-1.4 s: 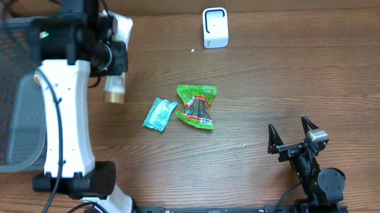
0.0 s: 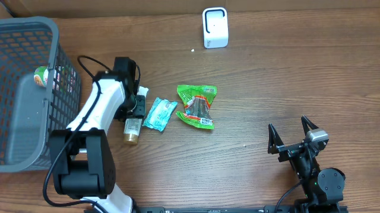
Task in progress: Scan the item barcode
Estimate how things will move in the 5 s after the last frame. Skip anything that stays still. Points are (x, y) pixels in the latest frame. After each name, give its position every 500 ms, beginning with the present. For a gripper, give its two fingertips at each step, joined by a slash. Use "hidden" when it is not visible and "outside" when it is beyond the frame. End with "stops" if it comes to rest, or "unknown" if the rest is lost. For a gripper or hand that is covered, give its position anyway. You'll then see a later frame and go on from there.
cup noodles container: (55, 78) (55, 78) (55, 78) (55, 79) (56, 82) (57, 85) (58, 86) (58, 86) (58, 85) (57, 82) (55, 79)
robot's left gripper: (126, 116)/(139, 115) (66, 41)/(93, 32) outside/(12, 46) (33, 85)/(52, 63) (45, 87)/(60, 68) (49, 97)/(65, 79) (40, 92)/(62, 74) (41, 92)/(63, 75) (44, 93)/(62, 79) (46, 103)/(68, 85) (40, 95)/(59, 77)

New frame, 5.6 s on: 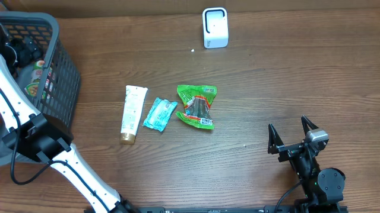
cup noodles container: (42, 80) (43, 81) (46, 83) (46, 83) (17, 59) (3, 34) (108, 18) (203, 73) (260, 101) (268, 102) (267, 110)
robot's left gripper: (17, 69)/(40, 52) (21, 75)/(46, 59) (37, 94)/(61, 81) (42, 96)/(59, 85) (8, 68)/(28, 54) outside/(12, 23) (105, 26)/(131, 23) (205, 53)/(228, 55) (238, 82)/(258, 84) (234, 81)/(255, 83) (175, 40)/(203, 41)

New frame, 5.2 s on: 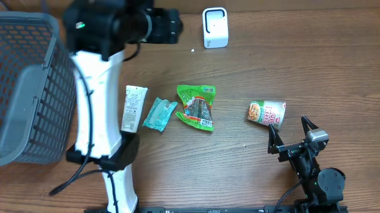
robot's left gripper: (150, 29)/(180, 29) (121, 50)/(154, 49) (107, 75)/(147, 70) (113, 95)/(149, 86) (142, 99)/(174, 90) (159, 108)/(190, 100) (163, 110)/(193, 103) (163, 101)/(194, 101) (134, 81)/(169, 83) (113, 86)/(148, 90) (92, 82)/(128, 80)

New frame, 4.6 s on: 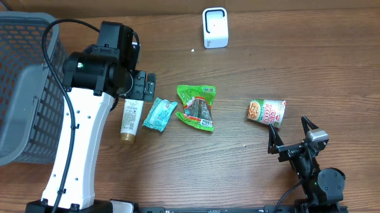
robot's left gripper: (113, 86)/(148, 90) (77, 78)/(114, 72) outside/(37, 71) outside/(20, 82) stops
robot's right gripper: (270, 125)/(300, 117) (270, 125)/(300, 117) (270, 125)/(300, 117) (270, 125)/(300, 117) (270, 125)/(300, 117) (270, 125)/(300, 117) (270, 125)/(300, 117) (267, 126)/(294, 118) (269, 109)/(298, 101) (258, 97)/(284, 98) (235, 120)/(257, 117)

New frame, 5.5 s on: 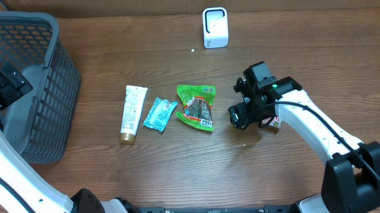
cup noodles container: (267, 112) hidden (270, 98) (269, 108) (267, 116) (264, 120) (263, 123) (263, 124) (261, 125) stops
robot's right gripper: (232, 122)/(255, 114) (236, 112)/(259, 103) (258, 68)/(287, 61) (269, 84)/(292, 89) (274, 98)/(298, 107) (275, 109)/(298, 117) (273, 118)/(295, 127) (245, 106)/(273, 101) (248, 125)/(273, 115) (251, 130)/(274, 118) (249, 133)/(270, 123)

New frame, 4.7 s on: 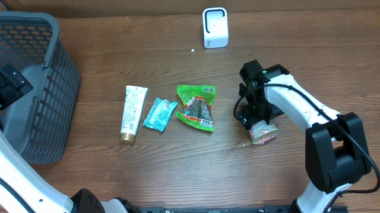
cup noodles container: (261, 125) (260, 127) (258, 122) (250, 104) (242, 86) (234, 65) (226, 43) (228, 30) (227, 23) (224, 23) (223, 26)
robot's right gripper: (248, 128)/(271, 117) (251, 132)/(267, 124) (247, 132)/(263, 126) (239, 103)/(248, 102) (239, 89)/(237, 86) (239, 69)/(236, 62) (221, 48)/(219, 37) (213, 41)/(231, 33) (219, 17)/(239, 9) (216, 35)/(232, 27) (214, 31)/(231, 22)

